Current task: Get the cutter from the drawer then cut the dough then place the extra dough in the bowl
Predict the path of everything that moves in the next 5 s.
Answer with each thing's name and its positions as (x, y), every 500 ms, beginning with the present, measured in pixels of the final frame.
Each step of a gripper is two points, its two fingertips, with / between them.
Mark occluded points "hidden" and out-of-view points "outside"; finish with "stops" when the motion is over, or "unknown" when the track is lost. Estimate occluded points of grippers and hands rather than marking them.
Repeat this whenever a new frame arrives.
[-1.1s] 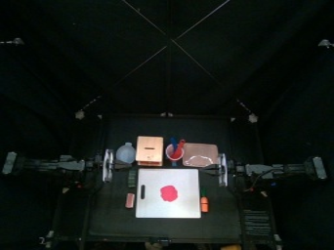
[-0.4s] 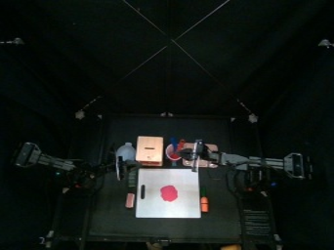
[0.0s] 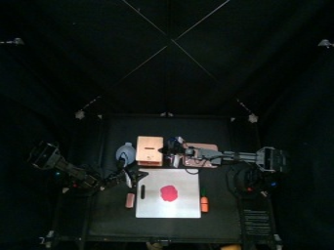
left gripper: (150, 173)/(150, 174) (150, 173)/(150, 174) (148, 169)/(149, 170) (148, 168)/(148, 169) (147, 167)/(148, 168) (145, 165)/(148, 167) (147, 163)/(150, 165) stops
right gripper: (158, 150)/(158, 151) (147, 147)/(147, 149) (148, 150)/(148, 152) stops

